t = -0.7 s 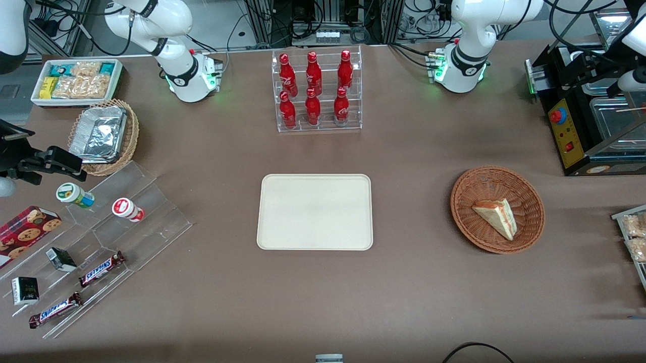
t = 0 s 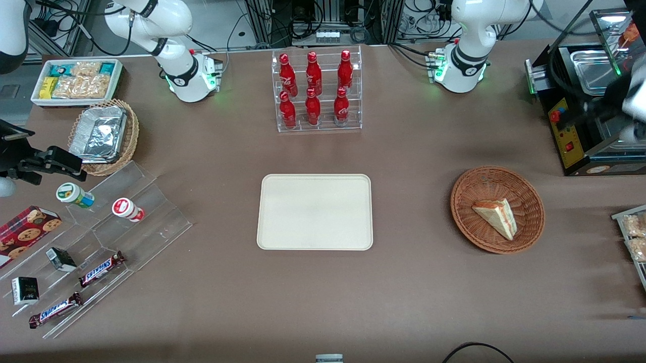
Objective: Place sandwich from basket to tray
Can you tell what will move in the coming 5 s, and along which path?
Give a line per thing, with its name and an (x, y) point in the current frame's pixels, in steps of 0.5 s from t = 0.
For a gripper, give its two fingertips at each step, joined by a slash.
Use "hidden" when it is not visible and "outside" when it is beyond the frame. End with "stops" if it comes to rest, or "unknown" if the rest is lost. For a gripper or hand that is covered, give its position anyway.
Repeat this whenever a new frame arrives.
triangular sandwich: (497, 217) (497, 217) (497, 217) (497, 217) (497, 218) (498, 215) (481, 198) (425, 196) (391, 201) (370, 207) (349, 212)
gripper: (560, 124)/(599, 116) (537, 187)/(563, 168) (513, 225)/(527, 200) (497, 225)/(509, 202) (494, 221)/(505, 200) (498, 215)/(503, 207) (490, 192)/(496, 185) (423, 182)/(431, 178) (362, 182)/(367, 181) (349, 198)/(353, 197) (346, 203)/(351, 202)

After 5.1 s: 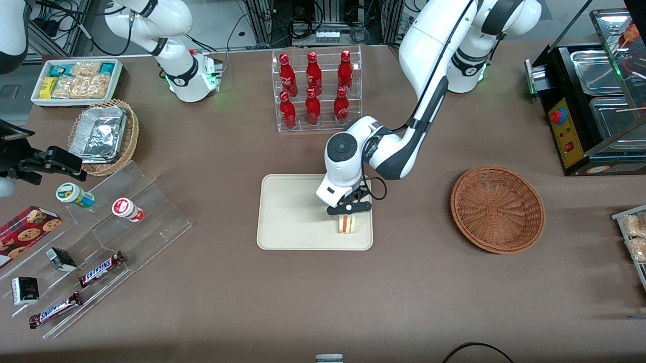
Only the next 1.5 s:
gripper: (345, 203)/(350, 202) (336, 204)/(359, 200) (350, 182)/(381, 175) (418, 159)/(454, 145)

